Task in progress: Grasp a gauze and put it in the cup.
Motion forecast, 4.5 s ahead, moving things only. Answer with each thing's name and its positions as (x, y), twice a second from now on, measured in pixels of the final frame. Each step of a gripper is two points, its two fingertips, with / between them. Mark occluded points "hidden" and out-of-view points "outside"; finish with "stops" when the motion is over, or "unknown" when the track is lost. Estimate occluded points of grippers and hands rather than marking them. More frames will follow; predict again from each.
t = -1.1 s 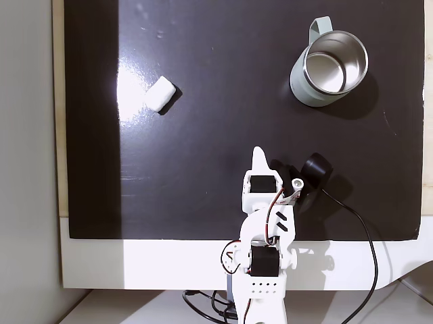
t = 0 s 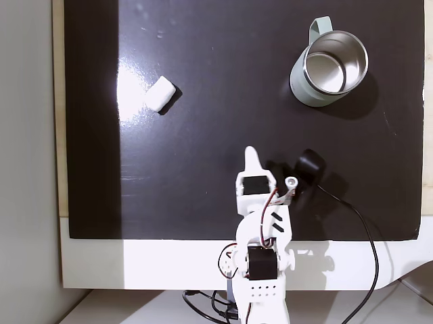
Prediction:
white gauze roll: (160, 94) (160, 94) (160, 94) (160, 94) hidden hidden hidden hidden hidden (354, 73)
gripper: (253, 147)/(253, 147) (243, 130)/(243, 130) (222, 109)/(216, 90) (198, 100)/(185, 73) (181, 97)/(164, 72) (169, 107)/(152, 88) (170, 106)/(166, 102) (178, 82)/(175, 77) (290, 59)/(290, 52) (361, 73)/(363, 67)

